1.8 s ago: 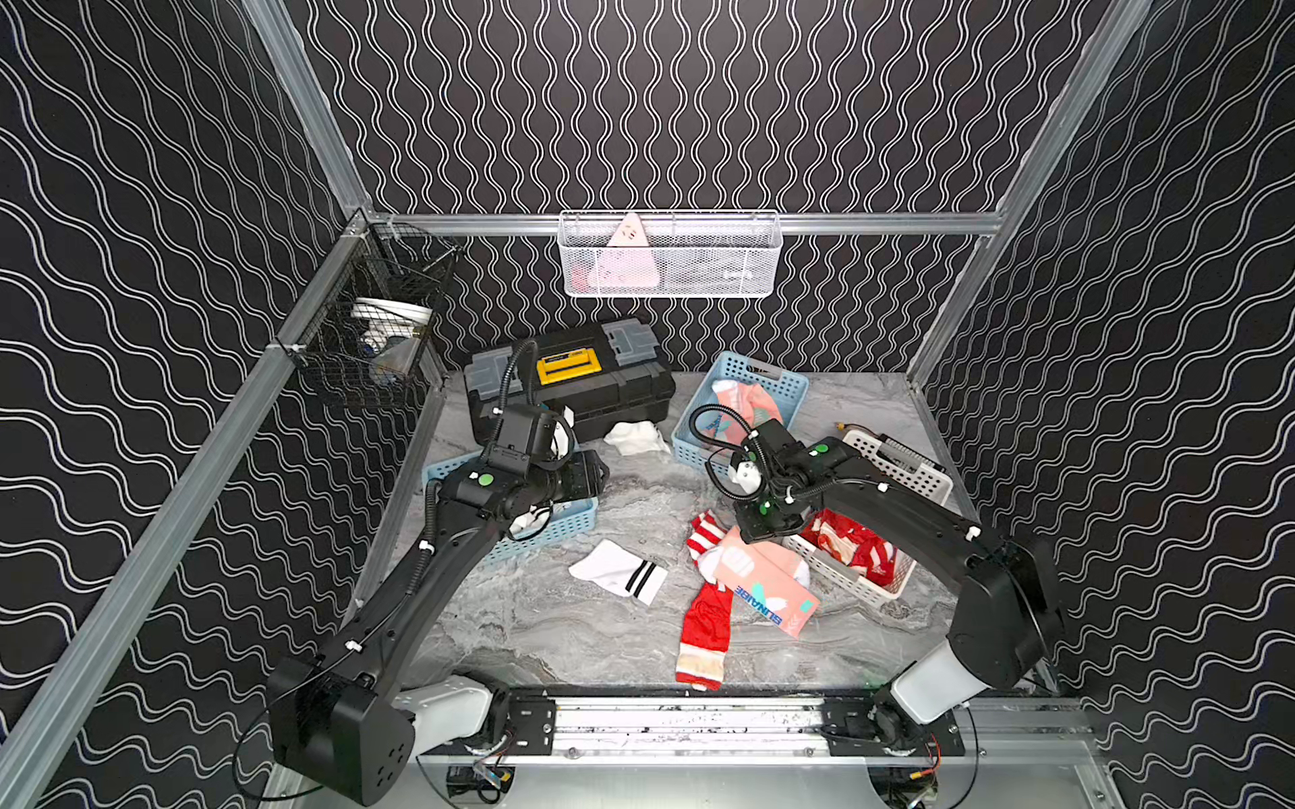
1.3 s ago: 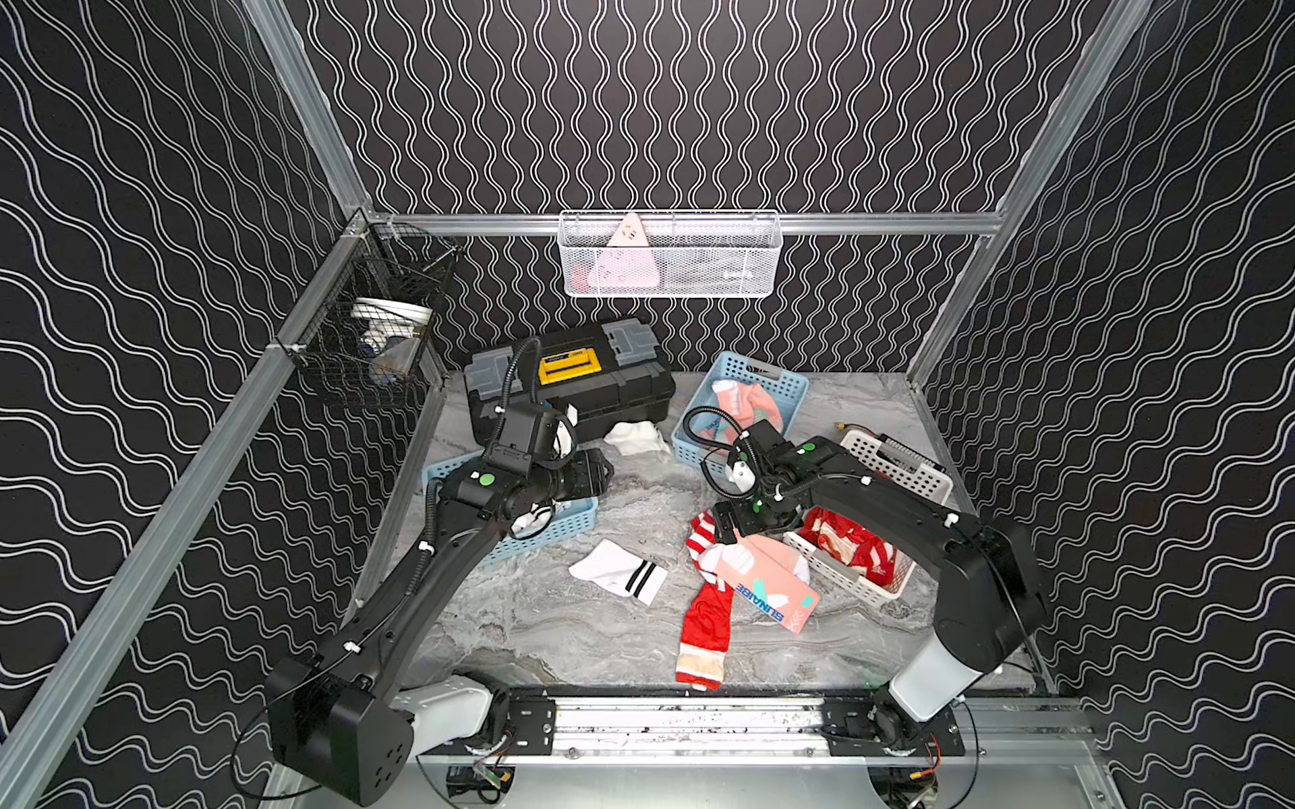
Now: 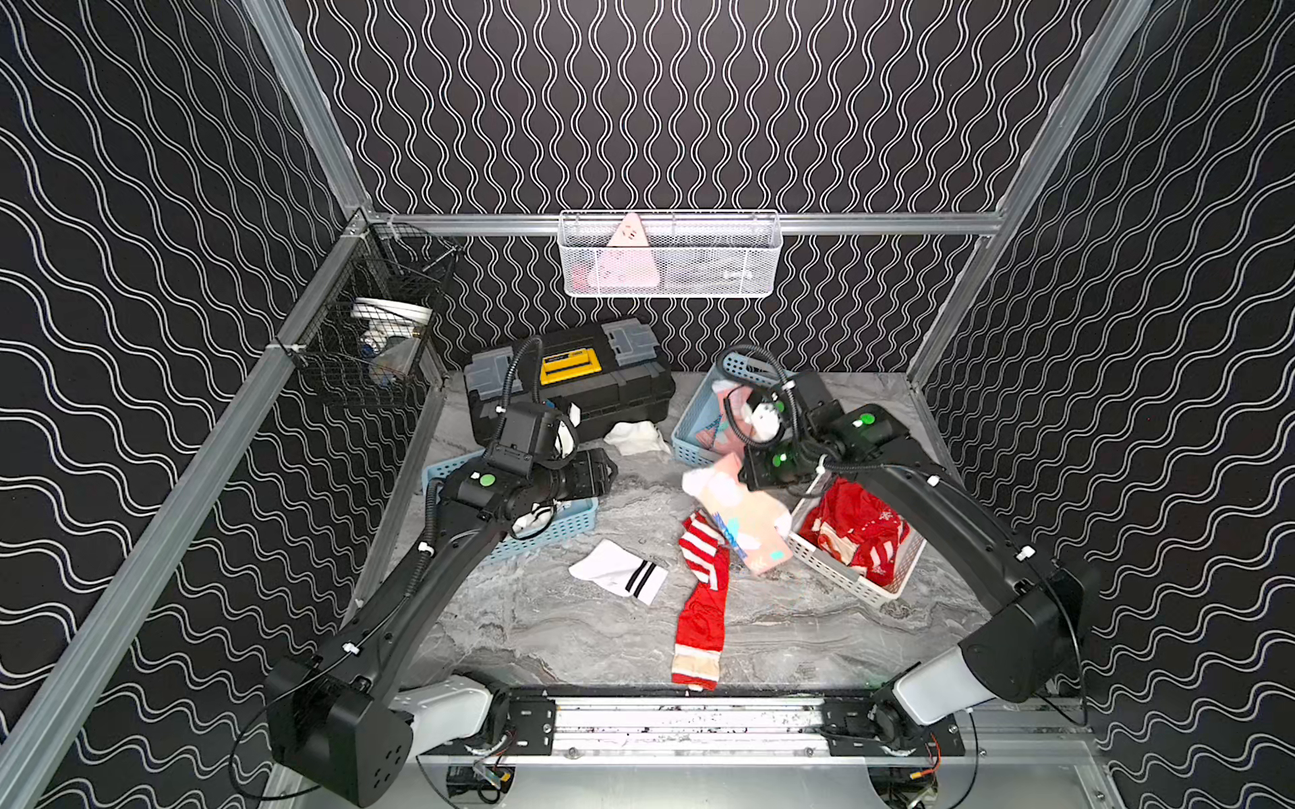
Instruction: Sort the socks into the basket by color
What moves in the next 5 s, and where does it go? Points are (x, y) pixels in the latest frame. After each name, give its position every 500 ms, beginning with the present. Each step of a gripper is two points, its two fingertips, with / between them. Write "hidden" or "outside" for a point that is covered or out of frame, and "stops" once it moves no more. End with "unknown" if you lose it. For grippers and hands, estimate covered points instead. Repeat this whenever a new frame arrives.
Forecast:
pink patterned sock: (741, 510) (743, 431) (743, 413) stops
red and white striped sock: (704, 548) (704, 548) (704, 548) (704, 548) (704, 548) (704, 548) (704, 548) (701, 552) (705, 541) (711, 529) (727, 511)
red sock with cream cuff: (700, 635) (700, 635) (700, 635) (700, 635) (700, 635) (700, 635) (700, 635) (700, 635) (708, 610) (717, 580) (734, 555)
robot's left gripper: (584, 475)/(617, 470) (589, 471)/(622, 468) (595, 466)/(628, 465) (595, 473)/(628, 472) (595, 485)/(629, 484) (593, 504)/(628, 504) stops
robot's right gripper: (740, 478)/(742, 477) (765, 377)/(767, 378) (749, 402)/(750, 403) (751, 399)/(760, 406) (741, 378)/(769, 392) (690, 489)/(726, 491) (689, 584)/(727, 572) (692, 597)/(728, 584) (712, 589)/(717, 588) (708, 559)/(711, 558) (730, 520)/(733, 520)

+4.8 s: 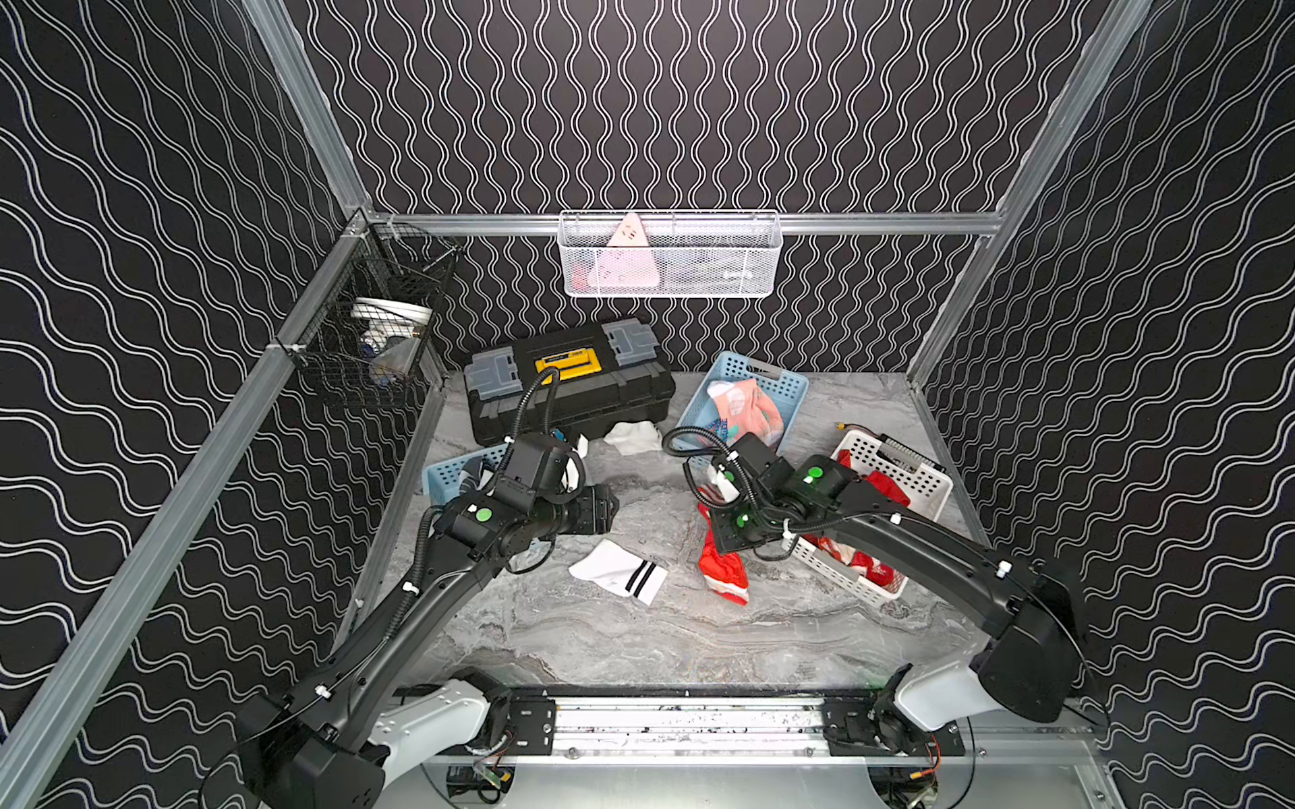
red and white striped sock: (714, 522) (743, 500) (735, 560) (735, 562) (736, 557) (728, 542) (756, 504) (809, 510) (867, 528) (878, 531) (877, 531)
red sock with cream cuff: (722, 564) (747, 544) (720, 603) stops
robot's left gripper: (583, 505)/(619, 505) (587, 501)/(622, 501) (587, 502)/(623, 502) (588, 503)/(623, 504) (589, 504)/(625, 504) (590, 505)/(626, 506) (601, 511)/(636, 514) (631, 518)/(666, 526) (656, 528)/(691, 542) (662, 535)/(696, 551) (681, 553)/(714, 574)
robot's right gripper: (717, 539)/(719, 538) (741, 521)/(743, 521) (705, 567)/(738, 570) (709, 561)/(748, 560) (720, 552)/(742, 549) (731, 529)/(732, 529) (752, 498)/(754, 498) (865, 449)/(866, 450) (884, 504)/(885, 505) (868, 529)/(869, 530) (865, 502)/(895, 526)

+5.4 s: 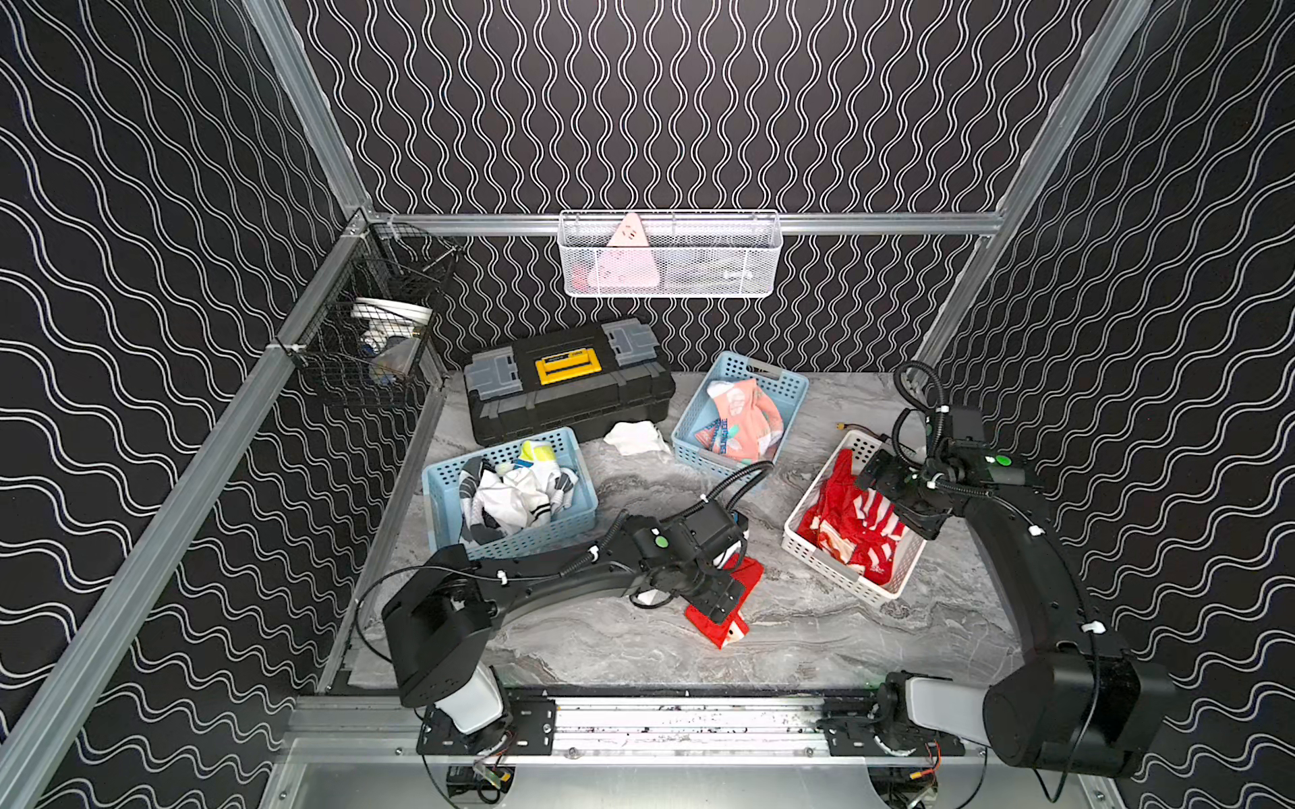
red sock with cream cuff: (722, 599) (724, 602) (731, 604) (743, 585) (757, 534) (763, 512) (759, 505) (794, 470) (849, 479) (859, 489) (858, 489)
robot's left gripper: (699, 577)/(734, 605) (701, 596)/(734, 627) (708, 612)/(722, 626) (729, 592)/(731, 595) (738, 535)/(741, 537) (748, 508)/(751, 510) (738, 500)/(752, 508) (715, 500)/(750, 521) (675, 514)/(711, 530) (649, 525)/(686, 539) (638, 542)/(677, 555)
robot's right gripper: (856, 482)/(899, 517) (843, 478)/(885, 513) (842, 474)/(884, 510) (836, 473)/(876, 508) (777, 480)/(813, 507) (736, 482)/(756, 502) (741, 487)/(743, 489) (780, 453)/(782, 455) (866, 448)/(869, 450) (872, 466)/(874, 468) (863, 471)/(877, 484)

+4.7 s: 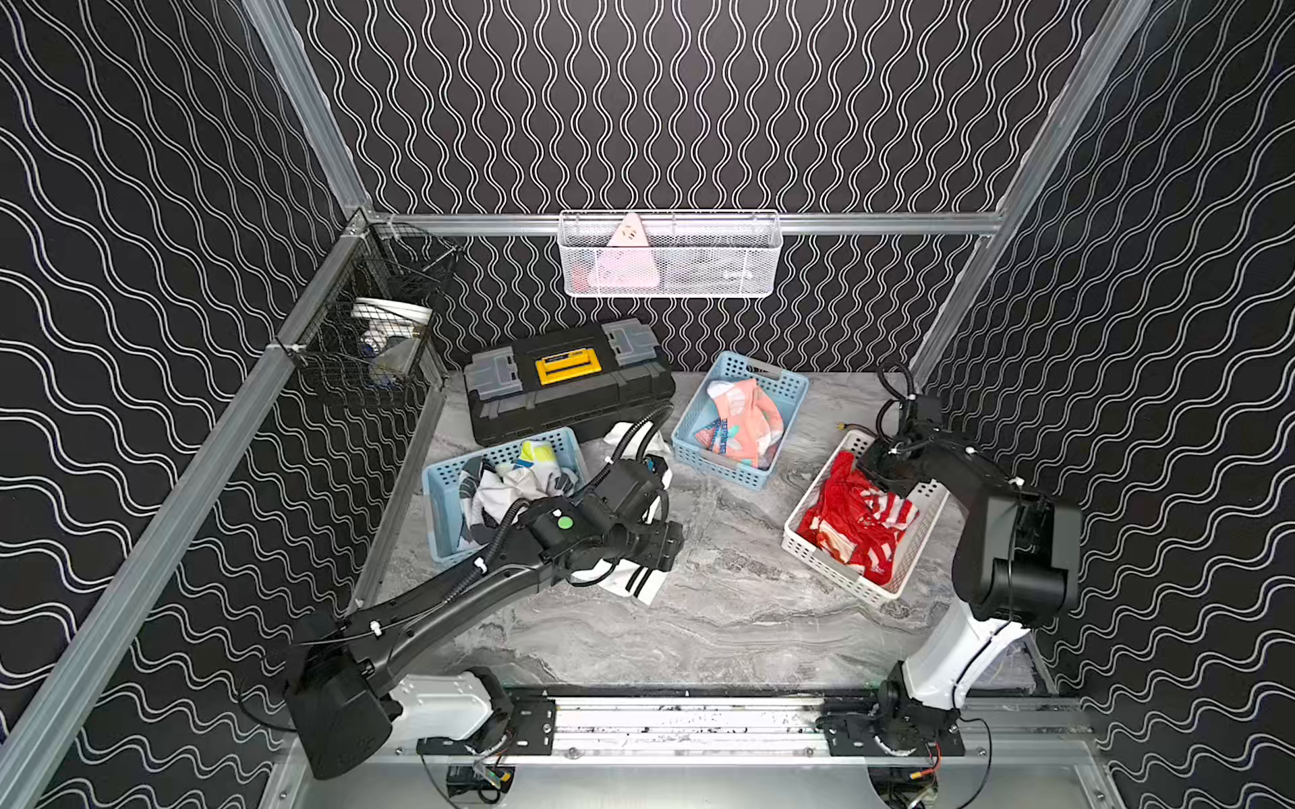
white sock with black stripes: (619, 572) (619, 572) (619, 572) (623, 572) (626, 572) (628, 559) (624, 495) (566, 473) (545, 498) stops
robot's left gripper: (643, 530)/(681, 544) (635, 547)/(675, 559) (623, 557)/(666, 569) (619, 567)/(660, 576) (636, 583)/(644, 585) (646, 563)/(648, 563) (637, 493)/(639, 493) (552, 462)/(554, 462) (546, 512)/(547, 512) (553, 513)/(557, 513) (540, 479)/(568, 476)
robot's right gripper: (867, 475)/(869, 477) (862, 453)/(889, 477) (864, 438)/(904, 473) (827, 438)/(872, 468) (792, 450)/(838, 475) (788, 450)/(832, 475) (783, 445)/(826, 469) (775, 450)/(818, 473) stops

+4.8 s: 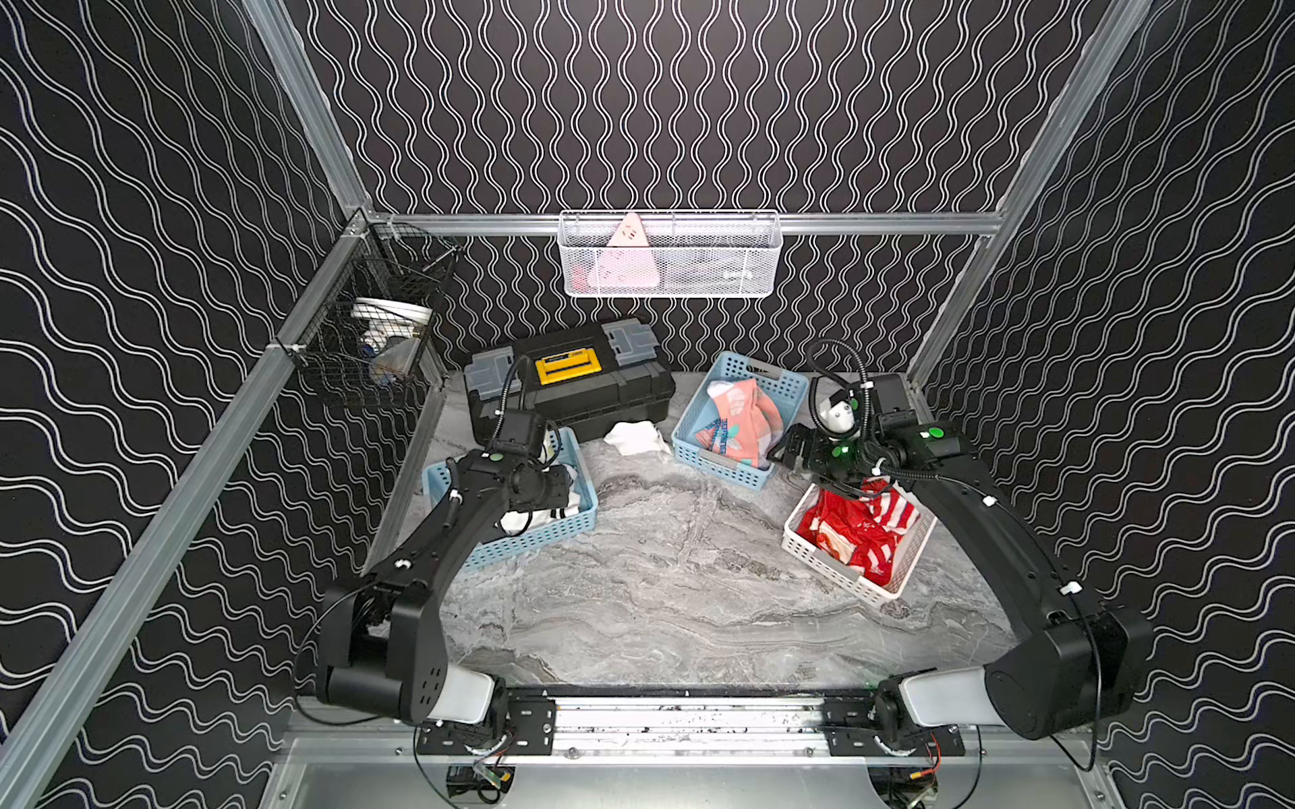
plain white sock: (635, 437) (635, 437) (635, 437) hidden hidden hidden (650, 441) (608, 443) (524, 465) (480, 495) (490, 503)
robot's left gripper: (543, 496)/(566, 493) (557, 462)/(588, 459) (612, 458)/(643, 459) (634, 447)/(666, 448) (642, 438)/(672, 439) (658, 441)/(659, 441) (656, 428)/(657, 428) (621, 421)/(623, 421) (500, 441)/(502, 440) (475, 491)/(477, 491) (490, 514)/(492, 513)
robot's right gripper: (769, 456)/(812, 478) (765, 456)/(808, 478) (766, 456)/(809, 477) (765, 454)/(809, 474) (768, 450)/(812, 470) (768, 448)/(812, 468) (767, 454)/(810, 474) (765, 458)/(808, 479) (755, 464)/(798, 483) (752, 476)/(795, 495) (753, 481)/(796, 499)

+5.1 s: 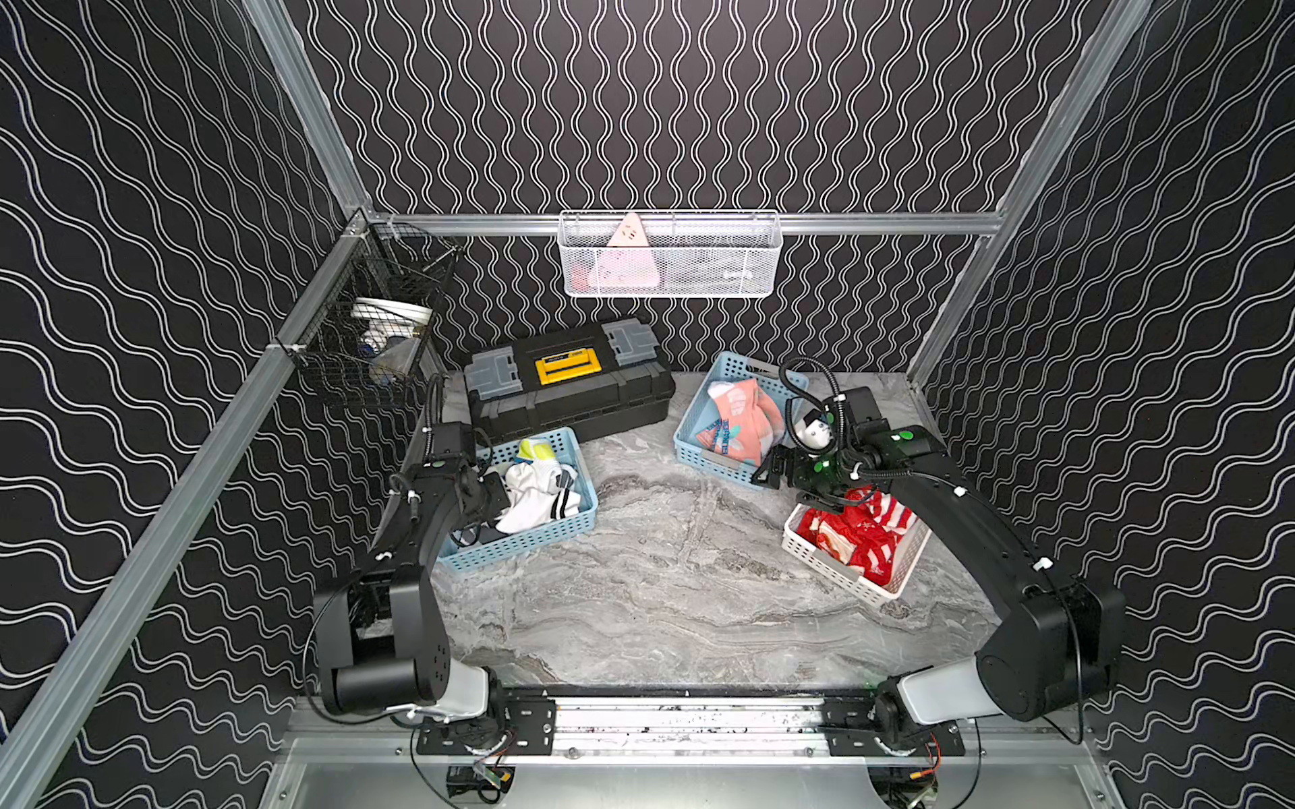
robot's left gripper: (487, 511)/(495, 508) (474, 493)/(499, 482) (484, 503)/(500, 496) (480, 492)/(502, 483) (471, 472)/(505, 459) (484, 457)/(536, 446) (502, 486)/(550, 485) (507, 484)/(554, 484) (512, 480)/(560, 482) stops
robot's right gripper: (753, 480)/(795, 498) (751, 475)/(794, 493) (752, 475)/(796, 493) (753, 474)/(797, 492) (764, 465)/(811, 481) (808, 441)/(859, 459) (827, 447)/(876, 467) (855, 485)/(903, 507) (852, 477)/(898, 496) (839, 480)/(885, 493) (837, 479)/(884, 491)

